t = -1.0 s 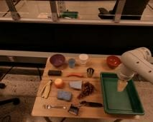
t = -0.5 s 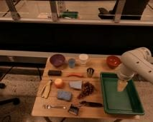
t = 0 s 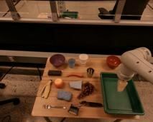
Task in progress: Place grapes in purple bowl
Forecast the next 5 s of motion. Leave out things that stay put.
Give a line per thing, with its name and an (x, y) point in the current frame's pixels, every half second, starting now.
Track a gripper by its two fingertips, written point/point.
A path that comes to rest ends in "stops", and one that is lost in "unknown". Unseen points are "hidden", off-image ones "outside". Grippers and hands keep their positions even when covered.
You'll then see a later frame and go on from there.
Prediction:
robot's right gripper: (120, 89)/(115, 71) (120, 89)/(115, 71) (120, 89)/(116, 71) (120, 89)/(116, 71) (117, 91)/(112, 73) (114, 94)/(108, 75) (109, 96)/(102, 78) (101, 98)/(93, 80) (94, 100)/(86, 82) (91, 100)/(83, 83) (86, 100)/(78, 84)

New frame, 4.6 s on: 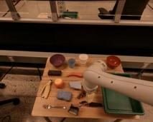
bunch of dark red grapes: (87, 90) (87, 90) (87, 90) (88, 91) (88, 91) (88, 91) (88, 92) (88, 92) stops
robot's right gripper: (90, 100)/(82, 83) (86, 100)/(79, 83) (89, 93)/(83, 77) (88, 95)/(82, 80) (90, 96)/(84, 81) (90, 96)/(84, 82) (89, 96)/(83, 82) (89, 97)/(84, 83) (88, 93)/(86, 88) (88, 91)/(87, 90) (88, 91)/(87, 90)

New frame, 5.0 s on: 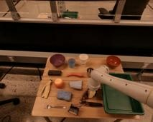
bunch of dark red grapes: (89, 93) (90, 90) (91, 88) (92, 85) (93, 82) (94, 79) (96, 77) (97, 74) (98, 71) (99, 68) (100, 66)
robot's right gripper: (88, 91)/(87, 90) (90, 90)/(90, 89) (92, 89)/(91, 88) (94, 85)/(93, 84) (95, 82)/(95, 81) (101, 79)/(100, 77) (103, 76)/(103, 74) (102, 71)/(102, 70) (102, 68)/(102, 67) (99, 66)/(99, 65) (100, 63)/(100, 62)

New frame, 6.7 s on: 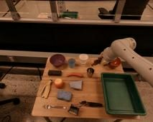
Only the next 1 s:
bunch of dark red grapes: (101, 61) (88, 60) (73, 58)
robot's right gripper: (100, 59)/(100, 58) (87, 58)/(87, 57) (72, 56)/(72, 55)

